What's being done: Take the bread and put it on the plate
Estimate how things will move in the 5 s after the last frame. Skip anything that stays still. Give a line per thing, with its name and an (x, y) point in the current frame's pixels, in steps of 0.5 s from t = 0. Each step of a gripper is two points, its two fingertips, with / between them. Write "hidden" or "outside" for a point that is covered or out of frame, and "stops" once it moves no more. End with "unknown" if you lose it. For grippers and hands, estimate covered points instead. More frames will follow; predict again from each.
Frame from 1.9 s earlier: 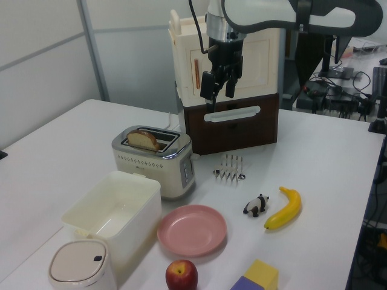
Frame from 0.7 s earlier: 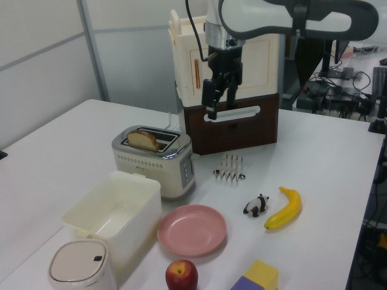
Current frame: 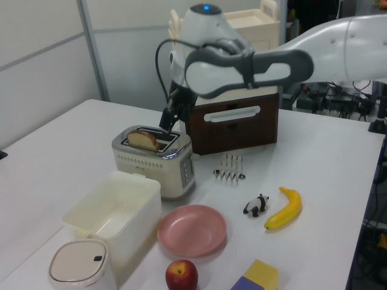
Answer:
slice of bread: (145, 150) (145, 150) (145, 150) (145, 150) (146, 149) (146, 148) (145, 136) (148, 108) (177, 109) (190, 135) (199, 164)
gripper: (182, 121)/(166, 136) (168, 125)/(153, 141) (162, 126)/(148, 142) (161, 129)/(147, 144) (154, 137)/(152, 140) (154, 137)/(153, 139) (152, 125)/(150, 126) (157, 95)/(155, 96) (185, 85)/(184, 87) (192, 116)/(191, 117) (199, 145)/(198, 147)

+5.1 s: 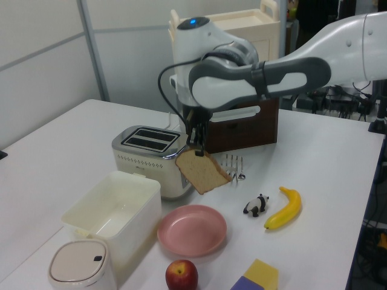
slice of bread: (202, 172) (203, 185) (203, 190) (203, 190) (202, 191) (199, 195) (199, 194) (198, 198) (191, 231) (190, 234) (190, 234)
gripper: (200, 153)/(200, 155) (202, 166)/(201, 168) (198, 174)/(197, 175) (198, 174)/(198, 176) (199, 173)/(198, 176) (194, 179)/(194, 181) (194, 179)/(193, 182) (196, 173)/(193, 183) (197, 164)/(190, 188) (191, 155)/(178, 176) (217, 112)/(197, 124)

